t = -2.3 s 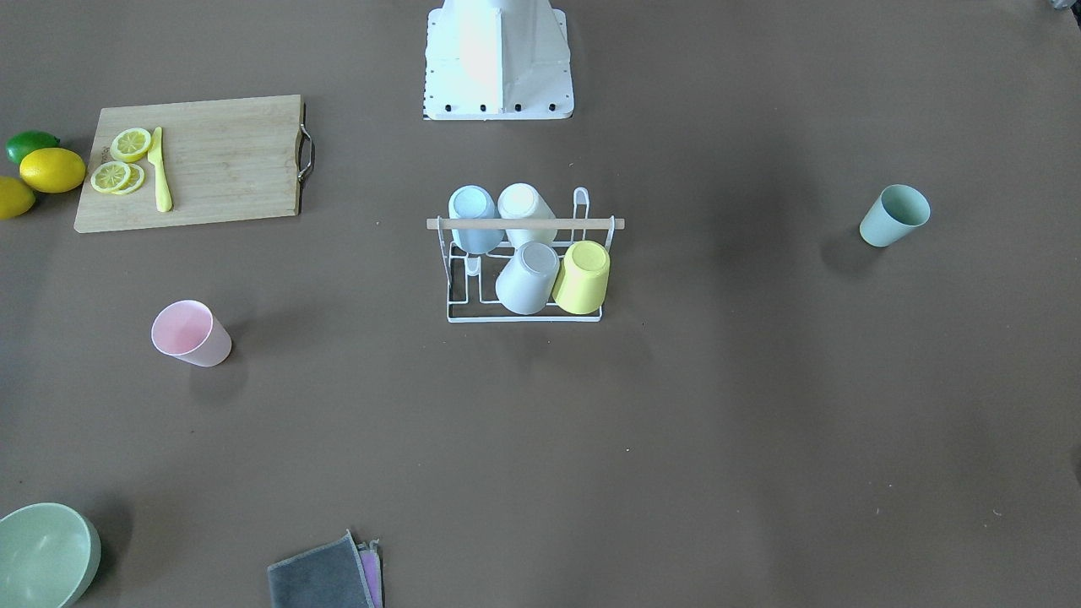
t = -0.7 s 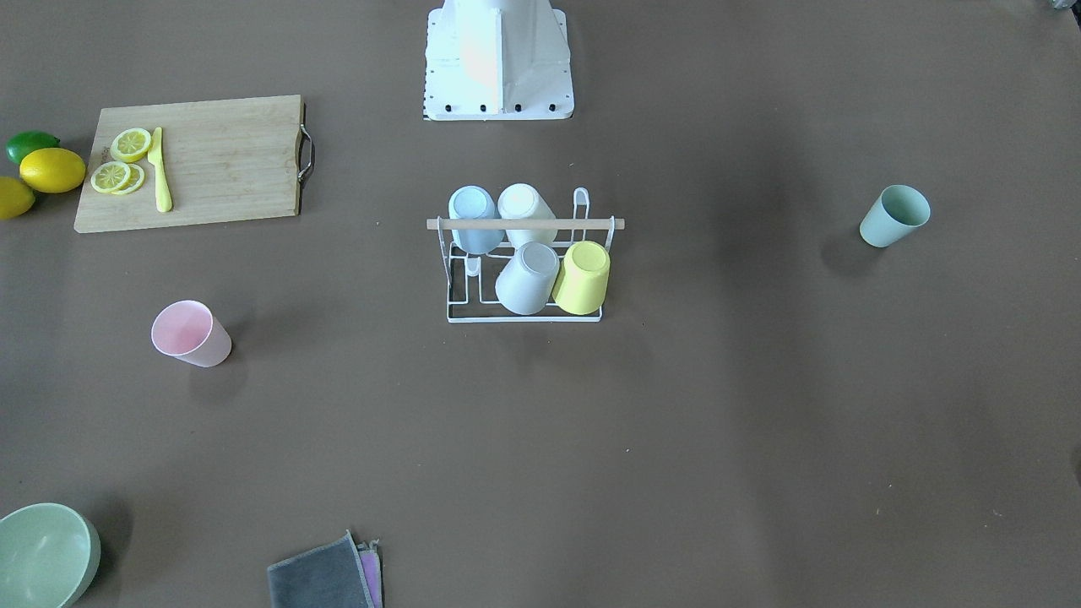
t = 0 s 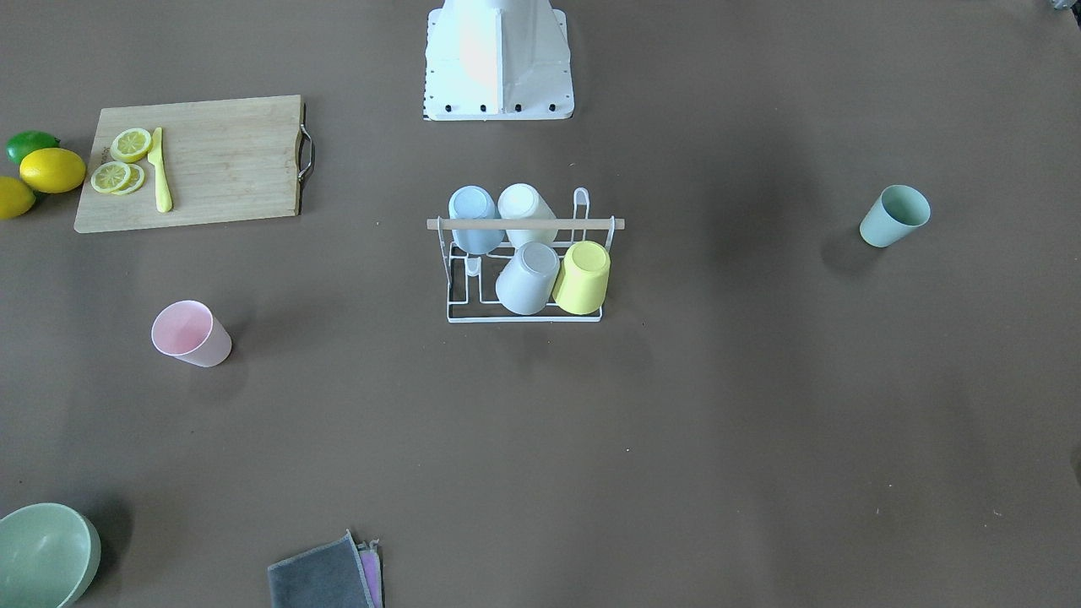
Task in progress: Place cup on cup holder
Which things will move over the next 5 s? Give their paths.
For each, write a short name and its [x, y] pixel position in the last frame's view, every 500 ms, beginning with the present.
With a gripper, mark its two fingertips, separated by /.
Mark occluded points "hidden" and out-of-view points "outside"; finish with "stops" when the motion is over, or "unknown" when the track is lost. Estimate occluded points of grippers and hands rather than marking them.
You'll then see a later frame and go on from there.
robot's left gripper: outside outside/[1069, 243] outside/[1016, 268] [1027, 292]/[958, 281] [994, 278]/[929, 265] [966, 262]/[904, 249] [944, 250]/[885, 237] [923, 245]/[870, 227] [919, 244]/[867, 225] [908, 244]/[856, 225] [910, 242]/[858, 223]
robot's right gripper: outside [41, 348]/outside [61, 397]/outside [52, 431]/outside [110, 447]/[38, 445] [195, 424]/[117, 446] [236, 377]/[169, 420] [248, 351]/[199, 405] [264, 319]/[223, 371] [269, 305]/[232, 356] [258, 302]/[227, 357]

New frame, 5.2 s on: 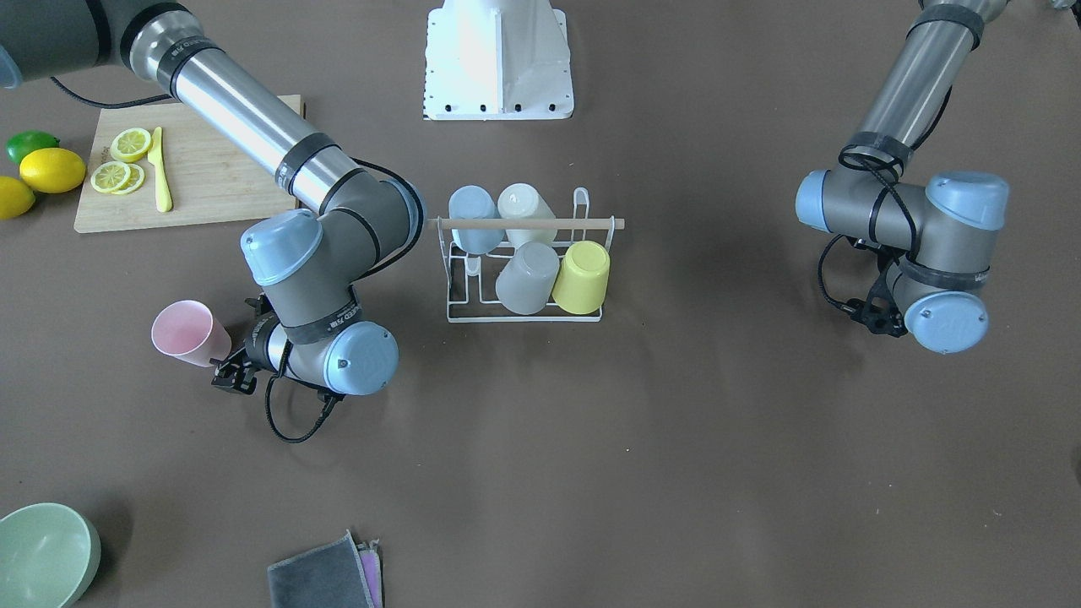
robot's left gripper: [913, 241]/[861, 221] [915, 241]/[864, 220] [915, 241]/[865, 220] [909, 240]/[859, 218] [906, 237]/[856, 216] [913, 237]/[863, 215] [906, 232]/[871, 216] [923, 221]/[887, 204] [961, 213]/[921, 195] [1024, 204]/[975, 186] [1017, 207]/[961, 191]
robot's right gripper: [252, 304]/[220, 359] [237, 306]/[205, 360] [224, 307]/[193, 362] [210, 310]/[178, 365] [207, 310]/[175, 365] [208, 310]/[177, 364] [199, 318]/[175, 359] [163, 322]/[135, 367] [107, 323]/[68, 372] [81, 303]/[30, 348] [131, 289]/[80, 326]

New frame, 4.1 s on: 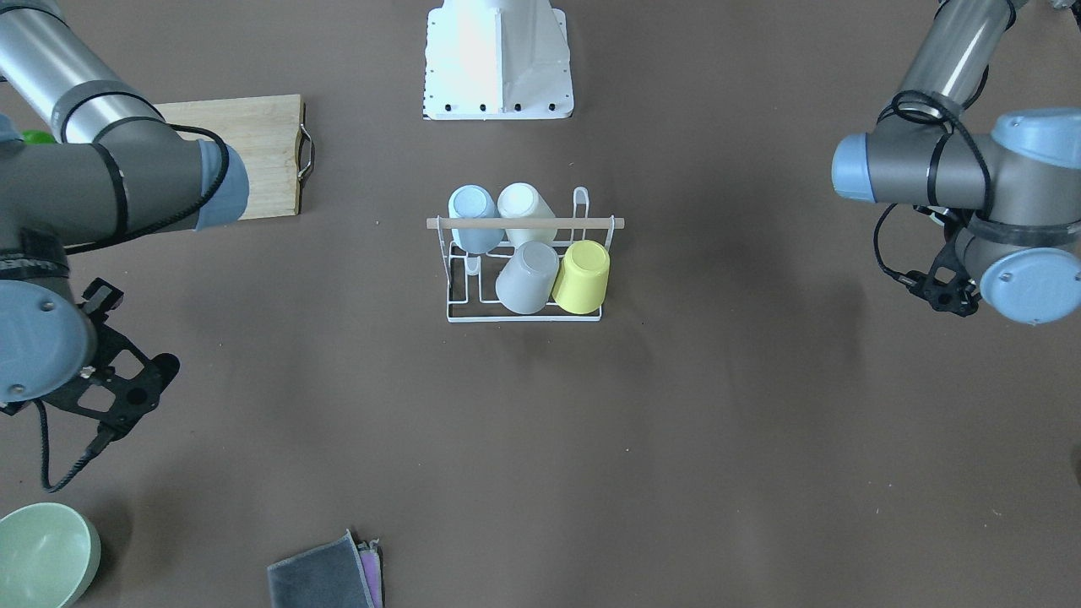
pink cup: hidden hidden hidden [139, 325] [177, 340] [214, 356] [256, 361] [315, 331] [374, 301] [420, 279] [460, 262]
mint green cup: hidden hidden hidden [937, 237] [859, 233] [781, 228] [711, 217] [667, 183] [622, 149] [606, 138] [599, 136]
robot's left gripper: [976, 211]/[934, 192] [1027, 202]/[975, 185] [1010, 216]/[953, 199] [970, 265]/[911, 247] [892, 296]/[835, 274] [782, 291]/[726, 264] [727, 244]/[677, 213] [658, 185]/[609, 159] [636, 155]/[589, 131] [627, 151]/[582, 127] [615, 147]/[570, 123]
robot's right gripper: [94, 320]/[52, 368] [87, 298]/[34, 341] [146, 288]/[96, 325] [180, 303]/[133, 340] [202, 307]/[157, 345] [239, 341]/[193, 384] [293, 359]/[245, 409] [324, 344]/[275, 397] [411, 303]/[360, 350] [474, 249]/[427, 292] [499, 267]/[456, 303]

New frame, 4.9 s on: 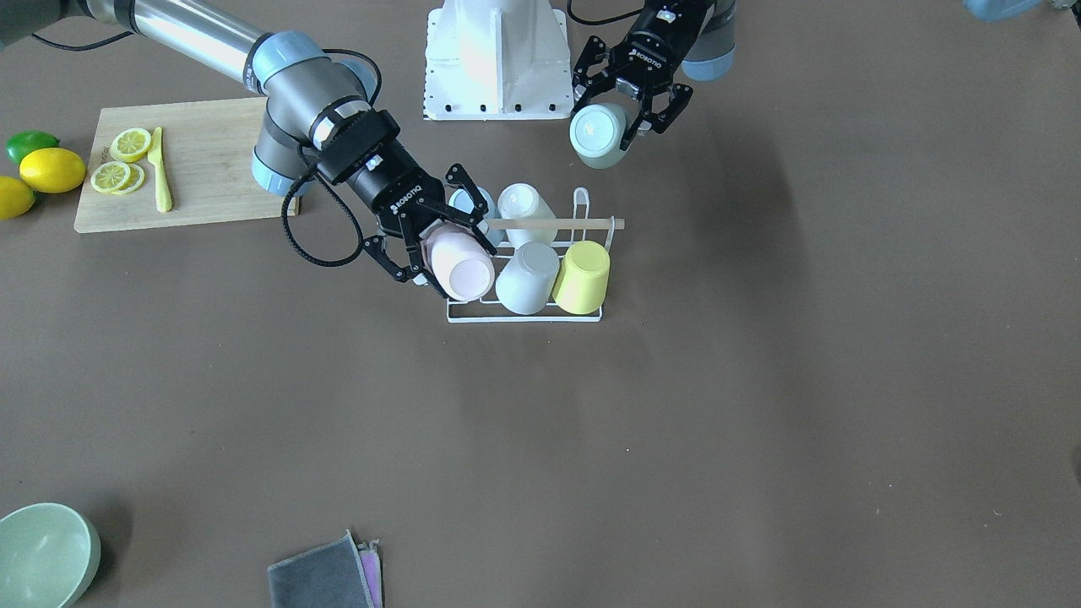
pink cup: [458, 262] [476, 267] [493, 271] [491, 265] [487, 263] [480, 267] stops
mint green cup: [600, 135] [593, 140] [586, 146] [585, 153] [584, 159] [584, 165] [584, 170] [584, 176] [583, 183] [582, 190] [582, 198]
robot's left gripper: [618, 147]/[573, 123] [605, 149]/[560, 126] [604, 156]/[559, 134] [602, 165]/[558, 144] [601, 170]/[557, 148] [600, 178]/[555, 158] [600, 181]/[556, 161] [598, 187]/[555, 167] [599, 194]/[556, 174] [600, 202]/[558, 182] [610, 197]/[552, 169]
robot's right gripper: [497, 261]/[453, 299] [518, 285]/[475, 319] [528, 270]/[488, 303] [523, 263]/[483, 296] [524, 259]/[485, 293] [526, 252]/[484, 288] [512, 236]/[460, 281] [505, 242]/[454, 290] [457, 284]/[406, 343] [424, 270]/[388, 335] [299, 310]/[264, 384]

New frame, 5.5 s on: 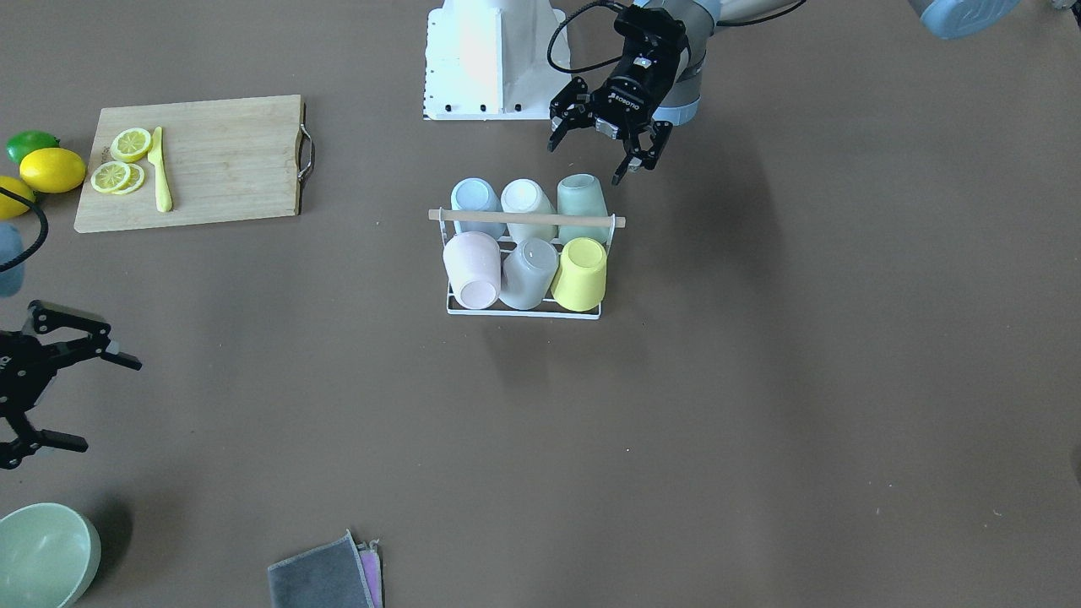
robot's left gripper: [611, 181]/[551, 150] [635, 184]/[567, 153] [672, 235]/[597, 209] [755, 311]/[667, 288] [856, 372]/[761, 361] [969, 416]/[873, 400] outside/[1036, 371] outside outside/[1076, 203] outside/[1073, 196] outside/[1075, 196]
robot's right gripper: [139, 369]/[89, 442] [22, 392]/outside outside outside outside outside outside outside outside outside outside

